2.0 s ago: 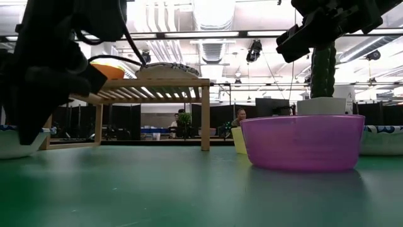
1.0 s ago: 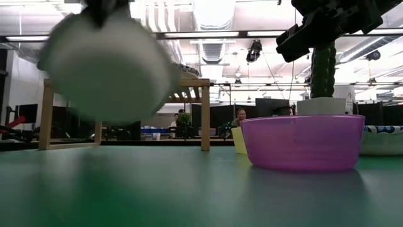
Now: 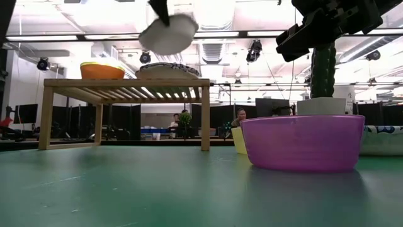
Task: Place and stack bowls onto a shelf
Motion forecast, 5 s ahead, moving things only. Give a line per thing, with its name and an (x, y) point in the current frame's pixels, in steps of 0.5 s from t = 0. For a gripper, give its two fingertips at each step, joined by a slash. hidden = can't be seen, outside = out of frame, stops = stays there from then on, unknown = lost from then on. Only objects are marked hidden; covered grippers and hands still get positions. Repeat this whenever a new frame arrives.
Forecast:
white paper bowl with blue pattern: (168, 35) (167, 55) (169, 63) (168, 69) stops
translucent yellow bowl: (259, 141) (259, 141) (259, 141) (259, 141) (259, 141) (259, 141) (259, 141) (256, 141) (241, 131) (222, 80) (162, 32)
robot's left gripper: (167, 24)/(167, 24) (165, 47)/(165, 47) (168, 48)/(168, 49) (166, 48)/(169, 50) (188, 39)/(191, 35) (232, 55)/(235, 54) (251, 103)/(254, 110) (252, 131)/(253, 136) (246, 132)/(246, 132) (227, 60)/(227, 60) (159, 11)/(159, 11)
robot's right gripper: (285, 47)/(281, 49) (282, 50)/(278, 52) (283, 50)/(278, 52) (283, 50)/(279, 52) (273, 61)/(271, 63) (271, 68)/(269, 69) (278, 65)/(276, 66) (281, 67)/(279, 69) stops

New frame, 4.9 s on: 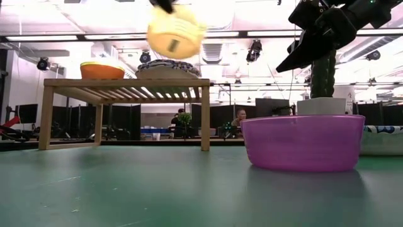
translucent yellow bowl: (176, 33) (109, 28) (98, 45) (100, 49) (102, 54) (102, 59) (102, 60) (102, 62) (102, 66) stops
robot's left gripper: (172, 13)/(172, 13) (116, 17)/(116, 17) (106, 42)/(106, 42) (112, 47)/(112, 47) (113, 47)/(114, 47) (114, 46)/(116, 47) (117, 41)/(117, 42) (113, 58)/(113, 58) (127, 53)/(127, 53) (136, 10)/(136, 10) outside
robot's right gripper: (281, 68)/(279, 69) (281, 68)/(279, 69) (281, 68)/(279, 69) (281, 68)/(279, 69) (281, 68)/(279, 69) (281, 68)/(279, 69) (281, 68)/(279, 69) (281, 68)/(279, 69) (281, 68)/(279, 69) (280, 67)/(279, 70) (290, 78)/(291, 80)

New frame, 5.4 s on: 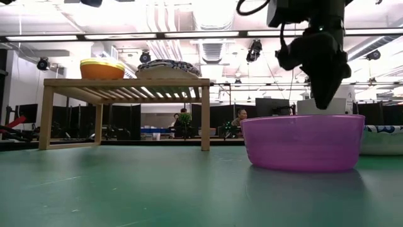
white paper bowl with blue pattern: (382, 140) (382, 140) (378, 137) (313, 98) (248, 58) (183, 18) (177, 34) (172, 50) (169, 64) stops
robot's right gripper: (323, 106)/(325, 107) (322, 125)/(328, 125) (333, 141)/(335, 140) (291, 83)/(291, 84) (225, 16)/(225, 16) (186, 9)/(186, 9) (181, 41)/(182, 40) (182, 38)/(185, 39) (175, 45)/(177, 46) (178, 32)/(178, 33) (198, 1)/(197, 3)

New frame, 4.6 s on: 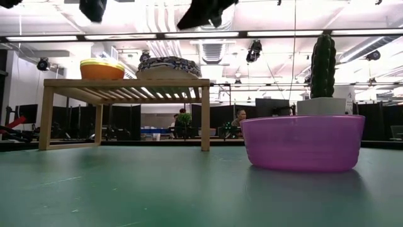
translucent pink bowl: (303, 143) (303, 143) (303, 143) (303, 143) (277, 130) (250, 118) (229, 104) (210, 87) (199, 77) (199, 78) (199, 75)
robot's left gripper: outside outside outside outside outside outside (157, 9)/(160, 4) (166, 41)/(175, 34) (182, 51)/(191, 47) (182, 54)/(185, 53) (185, 55)/(185, 55)
robot's right gripper: (181, 28)/(181, 28) (205, 2)/(204, 4) (280, 11)/(262, 28) (303, 114)/(285, 118) (294, 145)/(282, 144) (260, 127)/(260, 127) (202, 64)/(202, 64) (196, 59)/(196, 59) (199, 63)/(199, 63) (197, 63)/(197, 62) (193, 62)/(193, 61)

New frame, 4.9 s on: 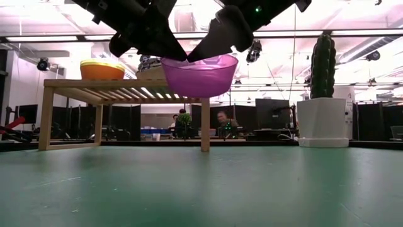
translucent yellow bowl: (102, 67) (102, 67) (102, 67) (102, 67) (102, 67) (102, 67) (102, 67) (102, 67) (111, 64) (123, 61) (125, 62)
translucent pink bowl: (200, 75) (195, 74) (167, 30) (115, 14) (97, 36) (101, 43) (102, 56) (102, 63) (112, 61) (123, 57) (125, 60)
orange bowl: (102, 72) (102, 72) (102, 72) (102, 72) (102, 72) (102, 72) (102, 72) (102, 72) (111, 70) (123, 67) (125, 69)
robot's left gripper: (185, 55)/(185, 55) (181, 62)/(181, 62) (159, 33)/(159, 33) (106, 11)/(107, 11) (85, 28)/(85, 28) (89, 33)/(89, 33) (89, 37)/(91, 37) (91, 39)/(97, 40) (111, 57)/(113, 55) (119, 38)/(117, 34) (109, 47)/(112, 47)
robot's right gripper: (193, 62)/(193, 60) (193, 59)/(194, 59) (219, 23)/(219, 26) (231, 26)/(231, 29) (230, 28)/(231, 31) (230, 28)/(231, 31) (230, 28)/(231, 31) (230, 29)/(231, 31) (236, 33)/(233, 36) (249, 57)/(247, 60) (253, 53)/(249, 56)

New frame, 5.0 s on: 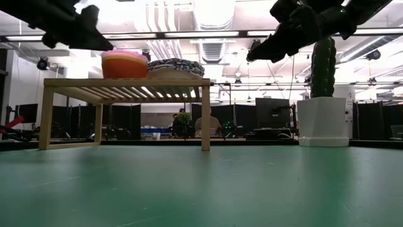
robot's left gripper: (109, 47)/(112, 47) (109, 51)/(112, 50) (121, 54)/(124, 54) (109, 53)/(113, 54) (104, 49)/(108, 50) (108, 52)/(112, 52) (110, 56)/(114, 57) (116, 52)/(119, 52) (127, 43)/(129, 42) (126, 59)/(130, 60) (113, 65)/(117, 67)
robot's right gripper: (253, 53)/(249, 56) (250, 52)/(247, 55) (211, 53)/(211, 52) (193, 75)/(193, 75) (187, 41)/(187, 41) (170, 71)/(170, 71) (168, 69)/(168, 69) (168, 68)/(168, 69) (170, 49)/(170, 49) (200, 9)/(200, 9) (207, 42)/(207, 42)

